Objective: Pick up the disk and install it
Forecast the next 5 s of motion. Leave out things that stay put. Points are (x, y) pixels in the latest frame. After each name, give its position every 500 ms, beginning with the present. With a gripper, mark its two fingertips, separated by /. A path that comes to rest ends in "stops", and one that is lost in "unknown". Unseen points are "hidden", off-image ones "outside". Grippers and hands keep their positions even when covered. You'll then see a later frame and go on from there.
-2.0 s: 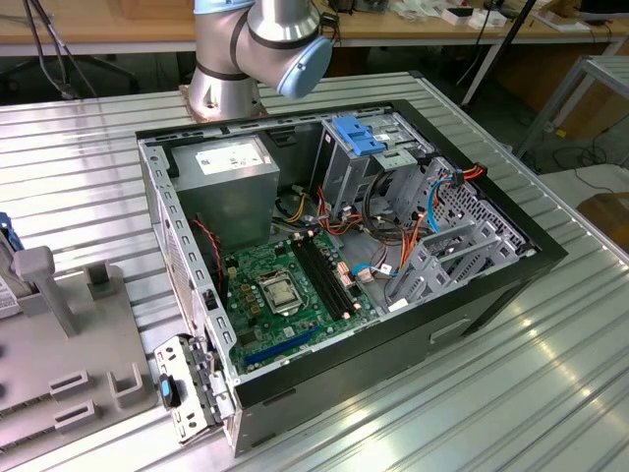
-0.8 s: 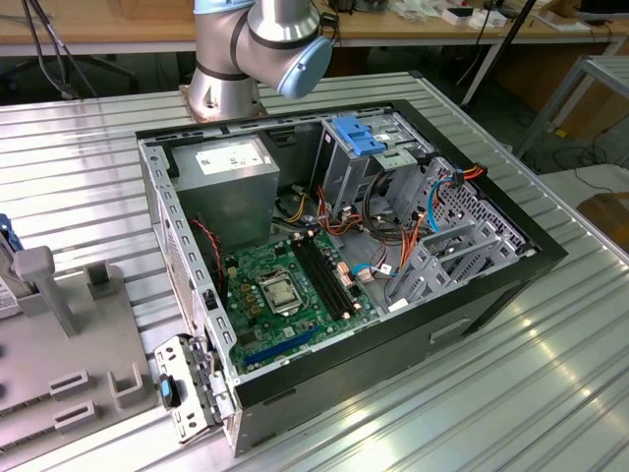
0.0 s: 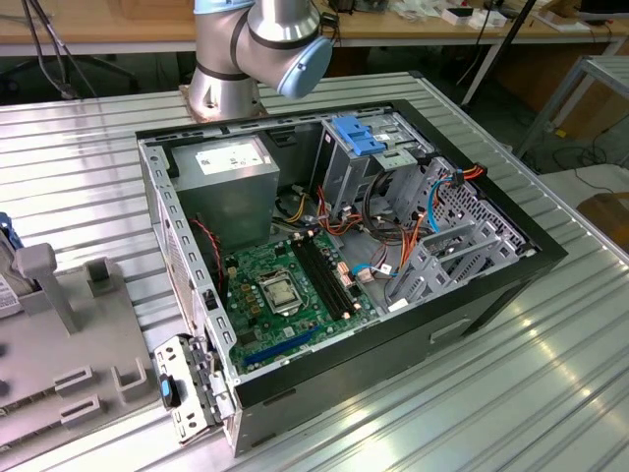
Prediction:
hard drive in blue caddy: (6, 269) (6, 269) (5, 270) (4, 267) (3, 259) (2, 255) (2, 251) (1, 247) (1, 246) (1, 245) (0, 240)

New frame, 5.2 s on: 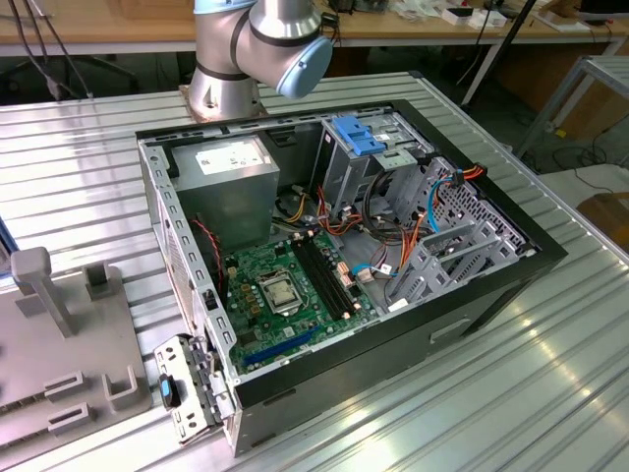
hard drive in blue caddy: (0, 238) (0, 231) (0, 224) (0, 218) hidden hidden hidden hidden hidden hidden hidden

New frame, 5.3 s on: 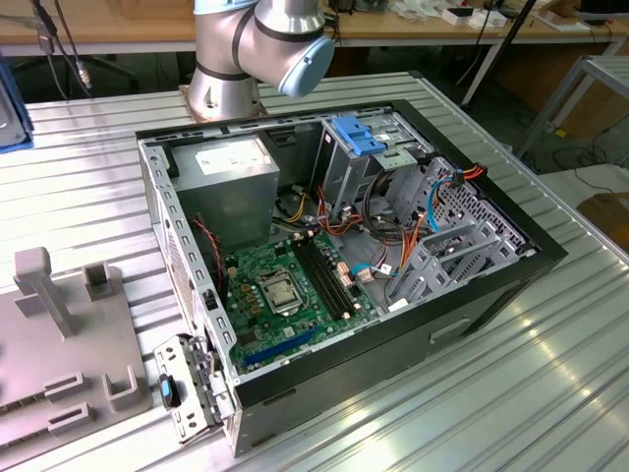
hard drive in blue caddy: (2, 93) (8, 79) (23, 71) (47, 69) (65, 67) (81, 69) (97, 70) (130, 69) (158, 67) (182, 67) (206, 66)
gripper: outside outside outside outside outside (16, 1)/(18, 19) (35, 5)/(37, 23) (84, 8)/(89, 25) (125, 11)/(132, 27) (146, 13)/(155, 30) (165, 13)/(174, 30)

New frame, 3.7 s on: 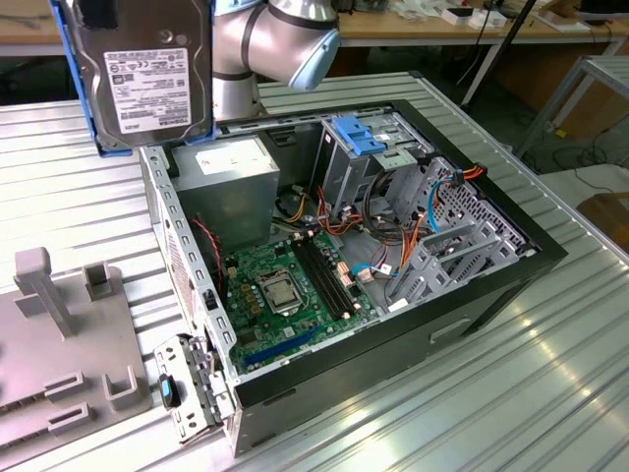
hard drive in blue caddy: (143, 68) (167, 67) (191, 67) (215, 66) (240, 64) (269, 63) (288, 62) (312, 62) (320, 64) (325, 67) (331, 71)
gripper: (98, 9)/(104, 26) (134, 12)/(142, 29) (149, 13)/(157, 30) (177, 14)/(186, 30) (205, 15)/(215, 31) (237, 16)/(249, 31) (263, 17)/(275, 32) (289, 20)/(302, 34) (295, 20)/(308, 36) (301, 25)/(315, 42) (307, 31)/(320, 48)

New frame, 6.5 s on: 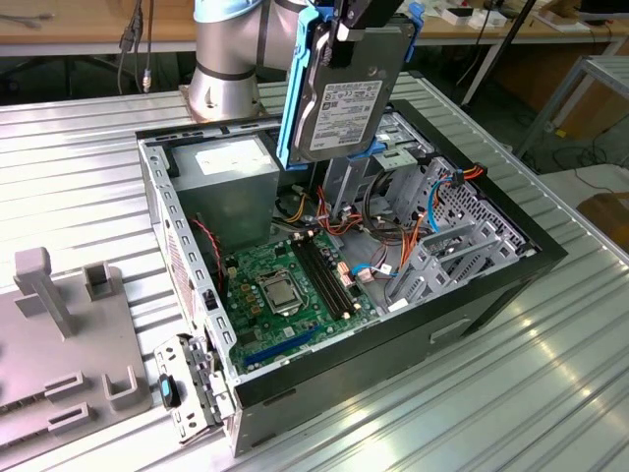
hard drive in blue caddy: (347, 89) (350, 91) (354, 93) (357, 94) (360, 96) (370, 101) (384, 109) (397, 116) (411, 118) (426, 119) (438, 121)
gripper: (322, 47)/(336, 64) (322, 47)/(336, 64) (322, 47)/(336, 64) (328, 47)/(343, 64) (336, 51)/(351, 68) (347, 63)/(363, 82) (360, 74)/(377, 94) (377, 77)/(395, 96) (393, 77)/(411, 96) (412, 77)/(430, 95) (426, 79)/(445, 97)

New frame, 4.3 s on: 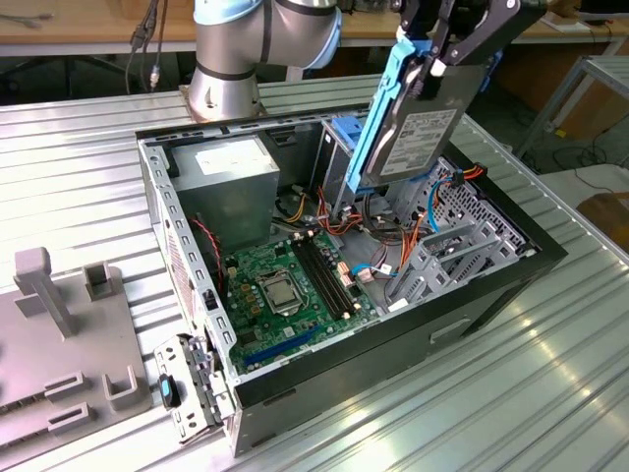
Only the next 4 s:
hard drive in blue caddy: (422, 118) (433, 120) (444, 123) (452, 130) (460, 136) (468, 142) (477, 148) (482, 152) (486, 157)
gripper: (406, 77)/(424, 96) (420, 78)/(438, 96) (430, 83)/(449, 101) (434, 90)/(453, 108) (449, 98)/(468, 117) (463, 109)/(483, 128) (475, 111)/(495, 130) (481, 117)/(501, 135) (486, 123)/(506, 142)

